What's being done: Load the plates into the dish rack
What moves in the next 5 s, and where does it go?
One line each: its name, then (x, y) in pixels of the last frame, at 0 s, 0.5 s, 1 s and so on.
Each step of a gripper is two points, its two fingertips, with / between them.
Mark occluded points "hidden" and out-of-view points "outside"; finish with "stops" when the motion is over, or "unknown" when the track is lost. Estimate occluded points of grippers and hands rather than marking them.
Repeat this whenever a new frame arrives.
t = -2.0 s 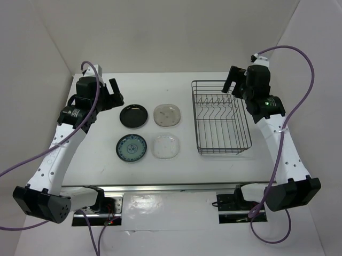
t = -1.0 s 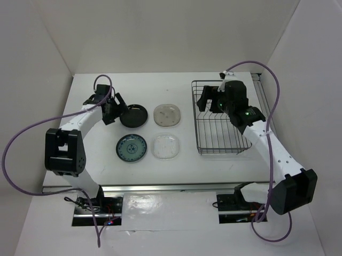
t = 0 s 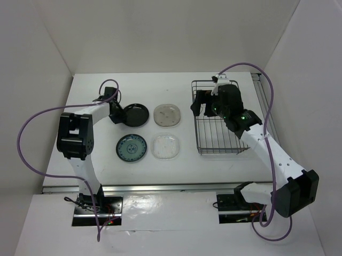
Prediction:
black round plate: (135, 115) (136, 113) (150, 107) (161, 109) (175, 103) (195, 91) (219, 87) (209, 94) (207, 98) (204, 105) (204, 105)
robot's left gripper: (121, 122)/(125, 119) (122, 117)/(124, 116) (129, 100)/(130, 100) (150, 104)/(150, 105) (149, 104)/(150, 104) (132, 105)/(146, 102) (129, 107)/(144, 103) (129, 108)/(144, 104) (130, 108)/(145, 104) (139, 111)/(153, 107) (151, 109)/(162, 107)
robot's right gripper: (191, 107)/(209, 105) (192, 106)/(209, 105) (182, 108)/(196, 104) (172, 112)/(183, 107) (175, 110)/(175, 110) (207, 95)/(207, 95) (228, 94)/(228, 94) (219, 99)/(219, 99) (217, 102)/(217, 102) (206, 99)/(223, 103) (204, 90)/(223, 94)

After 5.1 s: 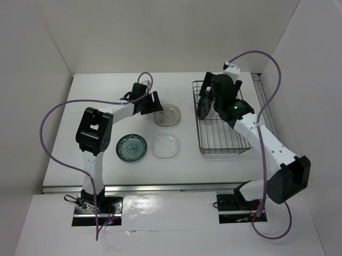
smoky translucent plate: (167, 115) (167, 115) (165, 116) (172, 109) (180, 104) (203, 95) (224, 91) (219, 97) (213, 103) (211, 105) (211, 105)
robot's left gripper: (152, 112)/(163, 109) (156, 112)/(156, 112) (154, 108)/(154, 108) (162, 103)/(162, 103) (162, 100)/(162, 100) (148, 102)/(160, 99) (142, 111)/(156, 108) (141, 112)/(156, 110) (141, 113)/(156, 111) (131, 127)/(146, 122) (107, 164)/(122, 153)
robot's right gripper: (205, 87)/(225, 92) (206, 83)/(226, 88) (187, 99)/(204, 97) (183, 103)/(196, 100) (187, 103)/(187, 103) (225, 88)/(226, 88) (235, 92)/(236, 92) (229, 96)/(230, 96) (218, 96)/(233, 98) (222, 90)/(240, 95) (209, 92)/(229, 96)

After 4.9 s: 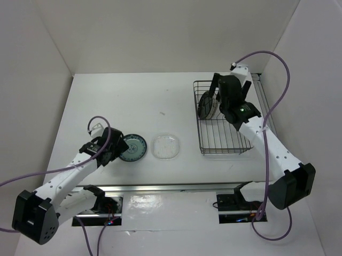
blue patterned plate: (131, 148) (131, 148) (130, 149) (134, 141) (132, 139) (147, 133) (154, 129) (171, 112) (237, 76) (228, 92) (220, 100)
robot's left gripper: (110, 158)/(124, 147) (109, 167)/(123, 156) (111, 161)/(123, 151) (122, 149)/(122, 149) (118, 143)/(118, 143) (132, 133)/(132, 133) (136, 130)/(136, 130) (132, 127)/(145, 126) (135, 130)/(149, 128) (135, 130)/(149, 128) (136, 133)/(150, 131)
robot's right gripper: (216, 88)/(236, 93) (198, 97)/(218, 99) (197, 96)/(217, 97) (200, 95)/(220, 96) (193, 96)/(213, 96) (165, 122)/(177, 114) (162, 131)/(163, 129) (181, 112)/(181, 111) (242, 84)/(243, 84) (233, 99)/(234, 99) (225, 102)/(232, 103)

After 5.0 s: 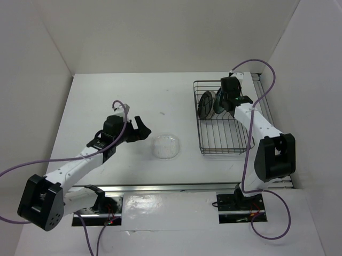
clear glass plate: (165, 147) (165, 147) (165, 144) (164, 141) (165, 131) (168, 131) (178, 120) (207, 97) (237, 91) (231, 97) (227, 102)
robot's left gripper: (136, 133)/(150, 131) (140, 138)/(153, 136) (145, 142)/(157, 141) (154, 139)/(154, 139) (151, 125)/(151, 125) (155, 124)/(155, 124) (157, 122)/(157, 122) (149, 124)/(163, 123) (149, 126)/(163, 126) (150, 129)/(163, 129) (149, 129)/(163, 129)
robot's right gripper: (225, 102)/(232, 103) (223, 99)/(239, 103) (233, 85)/(251, 92) (216, 90)/(235, 93) (180, 130)/(191, 124) (175, 134)/(185, 127) (180, 126)/(180, 126) (228, 89)/(229, 90) (247, 95)/(247, 96) (239, 99)/(240, 99) (231, 100)/(242, 103)

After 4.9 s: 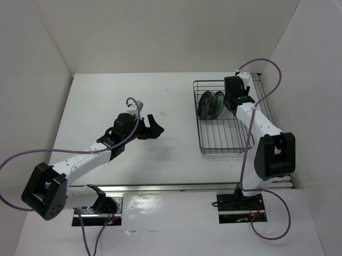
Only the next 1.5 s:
robot's left gripper: (149, 129)/(163, 129) (150, 129)/(163, 129) (143, 122)/(159, 121) (117, 122)/(136, 121)
robot's right gripper: (232, 100)/(241, 102) (229, 93)/(247, 97) (223, 85)/(243, 90) (226, 103)/(248, 107)

